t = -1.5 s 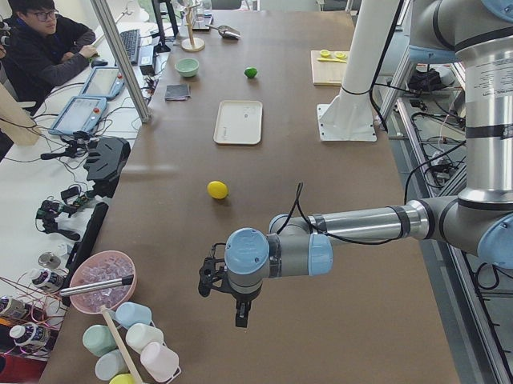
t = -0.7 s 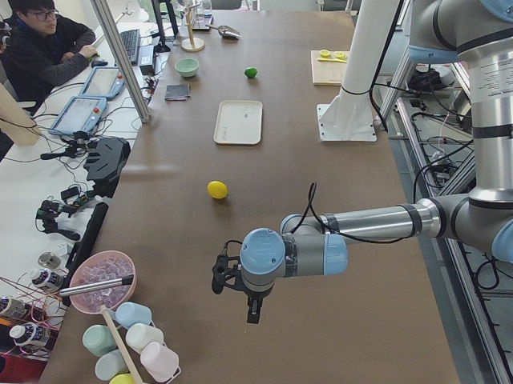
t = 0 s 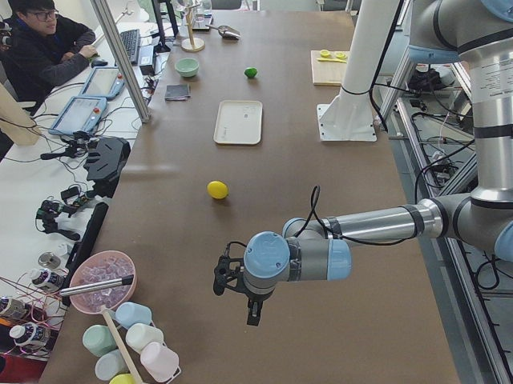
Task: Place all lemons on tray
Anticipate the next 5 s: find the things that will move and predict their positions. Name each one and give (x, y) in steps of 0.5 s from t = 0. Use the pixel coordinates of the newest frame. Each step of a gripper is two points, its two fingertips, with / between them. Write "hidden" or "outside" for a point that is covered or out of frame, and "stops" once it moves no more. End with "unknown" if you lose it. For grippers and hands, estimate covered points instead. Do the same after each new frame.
robot's left gripper: (252, 315)/(256, 282) (235, 296)/(242, 265) (213, 257)/(222, 230) (200, 222)/(211, 200) (206, 205)/(216, 186) (208, 199)/(217, 180) (212, 198)/(220, 180) (213, 202)/(221, 184) (218, 194)/(223, 181) (218, 171)/(221, 158) (231, 143)/(232, 130)
robot's right gripper: outside outside (254, 8)/(250, 1) (246, 27)/(240, 21) (245, 43)/(239, 36) (246, 46)/(240, 39) (246, 47)/(241, 41) stops

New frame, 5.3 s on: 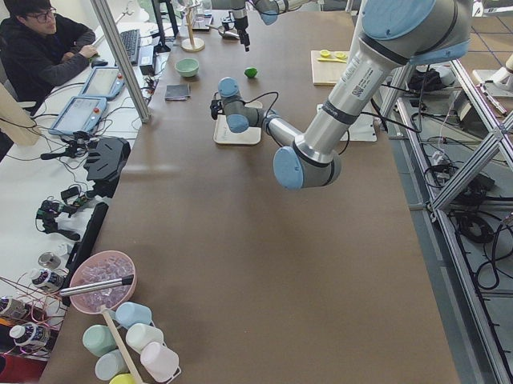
green lemon: (251, 73) (251, 73) (251, 73) (251, 73) (251, 73) (251, 73) (251, 73) (251, 73) (246, 78) (242, 83) (240, 91)
robot's left gripper: (239, 133)/(239, 120) (240, 129)/(239, 112) (217, 134)/(214, 116) (200, 162)/(199, 143) (184, 197)/(191, 178) (182, 207)/(190, 187) stops
robot's right gripper: (245, 52)/(241, 45) (245, 52)/(241, 45) (246, 52)/(241, 45) (246, 53)/(242, 45) (249, 58)/(245, 50) (254, 69)/(251, 60) (255, 76)/(252, 67) (252, 78)/(250, 70) (248, 76)/(247, 71) (243, 87)/(243, 82) (239, 100)/(239, 95)

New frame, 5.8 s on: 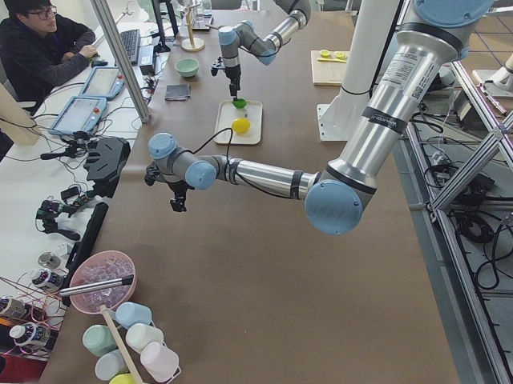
robot's left gripper: (184, 210)/(192, 191) (181, 211)/(189, 191) (173, 235)/(184, 213) (169, 274)/(180, 248) (189, 323)/(201, 292) (221, 349)/(224, 313) (212, 312)/(209, 279) (202, 292)/(199, 261) (198, 289)/(197, 259) (192, 279)/(195, 250) (191, 277)/(195, 248)
robot's right gripper: (233, 100)/(236, 91) (227, 80)/(230, 72) (238, 49)/(238, 42) (250, 20)/(248, 13) outside outside outside outside outside outside (257, 3)/outside

